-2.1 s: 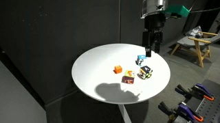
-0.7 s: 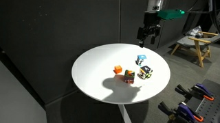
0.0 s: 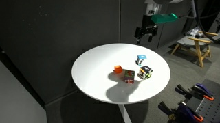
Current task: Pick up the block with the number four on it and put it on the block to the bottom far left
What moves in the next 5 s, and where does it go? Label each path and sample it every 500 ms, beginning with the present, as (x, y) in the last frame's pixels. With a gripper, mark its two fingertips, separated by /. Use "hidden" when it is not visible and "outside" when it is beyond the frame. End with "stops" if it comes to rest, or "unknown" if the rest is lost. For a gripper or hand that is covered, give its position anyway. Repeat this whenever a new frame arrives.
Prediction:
gripper: (150, 42)/(139, 44) (151, 39)/(140, 40) (152, 38)/(142, 38) (151, 41)/(141, 41) (150, 41)/(141, 42) (150, 41)/(141, 42) (149, 44)/(140, 45) (148, 48)/(139, 48) (147, 51)/(138, 52) (147, 54)/(138, 54) (147, 55)/(138, 56)

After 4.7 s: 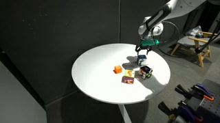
blue number four block: (142, 60) (142, 60) (142, 60) (142, 59) (143, 57) (144, 55) (145, 53) (145, 54) (145, 54) (144, 54) (141, 52)
gripper: (147, 55)/(138, 55) (147, 56)/(138, 56) (146, 57)/(138, 57) (145, 57)/(139, 58) (145, 54)/(142, 54) (146, 50)/(144, 51) (146, 50)/(144, 51) (146, 52)/(145, 53) (146, 52)/(145, 53) (146, 52)/(144, 53) (142, 50)/(141, 51)

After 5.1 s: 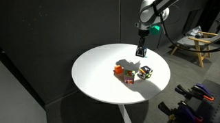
blue number four block: (141, 52) (142, 51) (145, 53) (149, 56) (150, 58) (148, 60) (147, 61) (146, 61) (145, 62) (142, 63) (137, 64)
gripper: (142, 49)/(141, 50) (141, 48)/(142, 49) (144, 50)/(145, 52) (149, 53)/(150, 54) (149, 56)/(151, 57) (147, 57)/(149, 59) (146, 58)/(148, 59) (146, 58)/(148, 59) (145, 59)/(147, 61) (141, 60)/(143, 62) (136, 61)/(138, 62)

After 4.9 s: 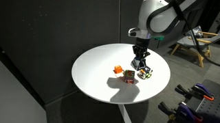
blue number four block: (138, 64) (134, 64) (133, 65) (132, 67) (132, 68) stops
gripper: (138, 61)/(140, 62) (133, 61)/(135, 62) (132, 63)/(134, 64) (132, 64)/(134, 66) (131, 65)/(133, 66) (131, 66)/(132, 67) (130, 66)/(132, 68) (128, 62)/(134, 68) (127, 60)/(133, 66) (127, 56)/(134, 63) (131, 53)/(137, 59)

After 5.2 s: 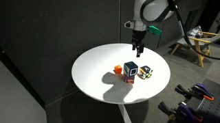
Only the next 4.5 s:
gripper: (134, 51)/(138, 57) (141, 48)/(141, 54) (142, 48)/(141, 54) (143, 48)/(141, 54) (146, 47)/(141, 52) (158, 46)/(150, 50) (168, 41)/(159, 45) (172, 35)/(163, 38) (177, 33)/(168, 36) (177, 34)/(168, 37)

